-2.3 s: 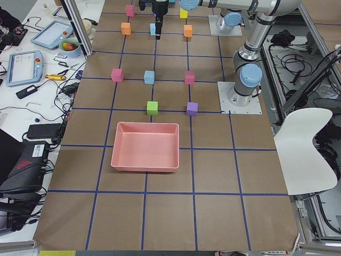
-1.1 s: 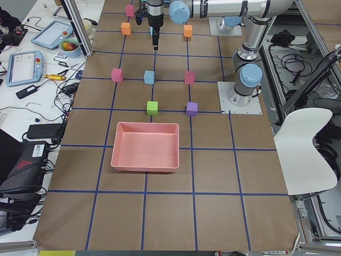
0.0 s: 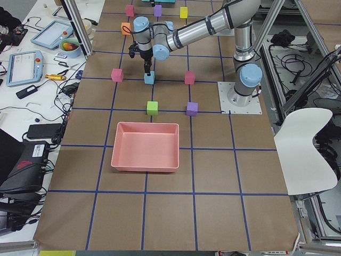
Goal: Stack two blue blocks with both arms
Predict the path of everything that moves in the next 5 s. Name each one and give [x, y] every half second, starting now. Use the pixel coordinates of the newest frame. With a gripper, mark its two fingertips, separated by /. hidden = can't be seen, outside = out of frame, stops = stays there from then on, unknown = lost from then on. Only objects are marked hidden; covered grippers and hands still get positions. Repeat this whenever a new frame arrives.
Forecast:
light blue block: [149, 77] [149, 77] [149, 77] [149, 77] [149, 77] [149, 77] [149, 77] [149, 77] [147, 76] [145, 73] [143, 68]
light blue block: [155, 29] [155, 29] [155, 29] [155, 29] [152, 27] [149, 24] hidden hidden hidden hidden hidden
right gripper: [149, 76]/[149, 70] [149, 77]/[149, 72] [149, 78]/[149, 73] [150, 80]/[150, 75] [149, 80]/[149, 75] [149, 80]/[149, 75] [148, 80]/[148, 75] [147, 79]/[148, 74] [146, 77]/[146, 72] [144, 74]/[144, 70] [141, 70]/[142, 65]
left gripper: outside outside outside [151, 29]/[151, 25] [149, 28]/[149, 23] [147, 28]/[147, 24] [143, 35]/[144, 31] [139, 43]/[140, 39] [138, 47]/[139, 42] stops

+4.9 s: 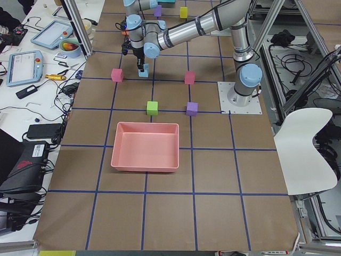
light blue block: [143, 70] [140, 54] [137, 43] stops
right gripper: [142, 72]/[142, 67] [138, 56]/[139, 51] [136, 44]/[137, 40] [138, 44]/[138, 40] [139, 45]/[139, 40] [138, 46]/[139, 40] [138, 44]/[138, 38] [137, 41]/[137, 36] [140, 38]/[140, 33] [147, 35]/[148, 30] [154, 32]/[154, 28]
left gripper: [139, 50]/[140, 45] [137, 38]/[137, 33] [135, 30]/[136, 25] [136, 28]/[137, 23] [137, 26]/[137, 22] outside outside outside outside outside outside

